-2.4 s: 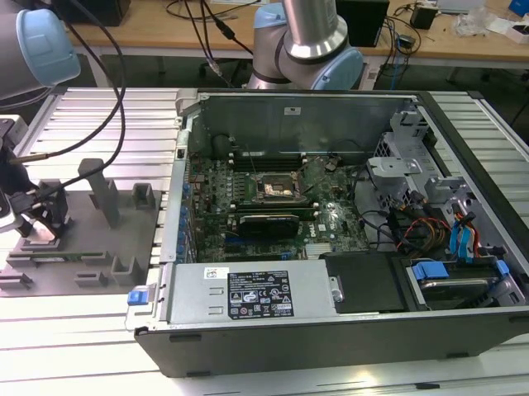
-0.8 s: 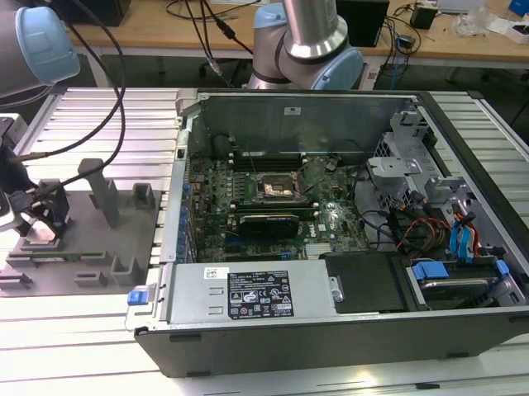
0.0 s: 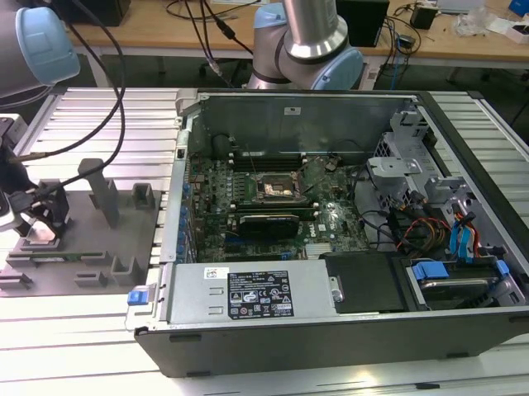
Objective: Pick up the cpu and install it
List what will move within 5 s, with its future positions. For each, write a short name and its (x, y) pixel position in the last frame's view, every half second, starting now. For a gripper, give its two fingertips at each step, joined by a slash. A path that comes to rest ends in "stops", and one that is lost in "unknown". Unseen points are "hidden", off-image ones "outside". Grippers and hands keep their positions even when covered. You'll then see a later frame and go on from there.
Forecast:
square silver CPU: (43, 233) (43, 233) (43, 233) (43, 233) (43, 233) (42, 232) (41, 231) (39, 230) (36, 227) (31, 222) (29, 221)
gripper: (61, 233)/(29, 233) (61, 234)/(29, 234) (61, 234)/(29, 234) (61, 234)/(30, 235) (61, 234)/(30, 235) (60, 235)/(32, 235) (58, 233)/(31, 233) (58, 232)/(30, 232) (54, 228)/(26, 228) (50, 221)/(21, 222) (49, 220)/(20, 220)

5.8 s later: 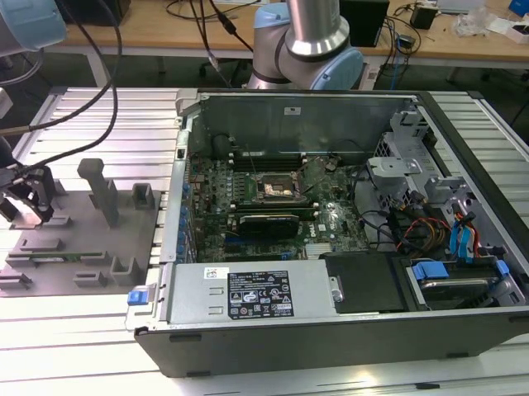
square silver CPU: (28, 219) (25, 215) (21, 211) (17, 206) (13, 201) (11, 198) (8, 195) (5, 190) (2, 186) (1, 178) (0, 174)
gripper: (48, 219)/(19, 219) (45, 215)/(15, 215) (42, 211)/(12, 212) (38, 206)/(8, 206) (35, 200)/(3, 201) (32, 197)/(0, 197) (30, 194)/outside (28, 191)/outside (24, 184)/outside (19, 177)/outside (14, 169)/outside

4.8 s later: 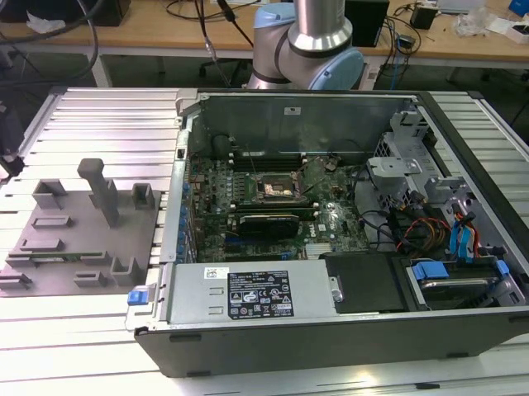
gripper: (17, 173)/outside (10, 163)/outside (5, 154)/outside outside outside outside outside outside outside (6, 107)/outside (22, 108)/outside

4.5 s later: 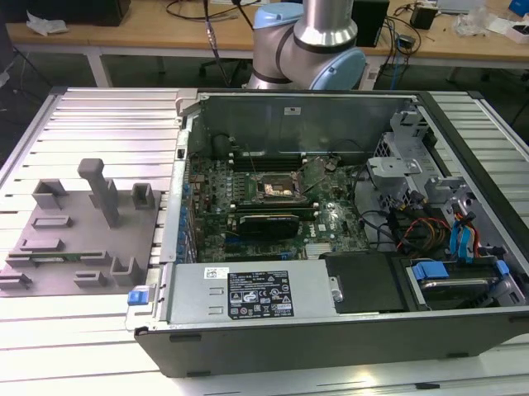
square silver CPU: hidden hidden (8, 103) (23, 104) (37, 104) (57, 104) (73, 104) (86, 104) (101, 104) (113, 104) (125, 104)
gripper: (6, 107)/outside (22, 108)/outside (39, 108)/outside (54, 108)/(14, 109) (68, 108)/(28, 109) (84, 108)/(44, 109) (100, 108)/(61, 109) (114, 108)/(74, 109) (126, 108)/(87, 109) (141, 108)/(102, 109) (151, 108)/(112, 109)

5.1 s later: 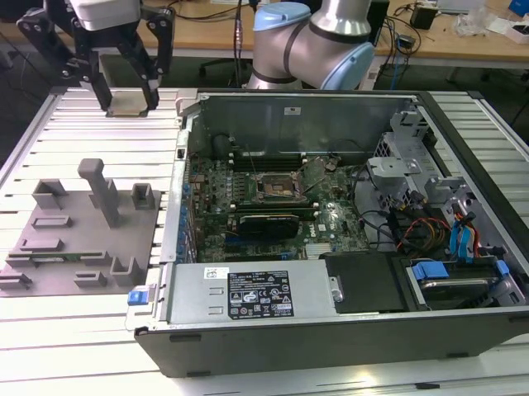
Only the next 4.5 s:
square silver CPU: (127, 104) (140, 104) (153, 104) (166, 103) (178, 103) (192, 103) (207, 103) (222, 103) (237, 103) (260, 104)
gripper: (153, 108)/(114, 109) (167, 108)/(128, 109) (176, 108)/(138, 109) (189, 108)/(150, 109) (203, 108)/(164, 109) (216, 108)/(178, 109) (229, 108)/(191, 109) (242, 108)/(204, 109) (255, 108)/(217, 109) (275, 108)/(238, 109)

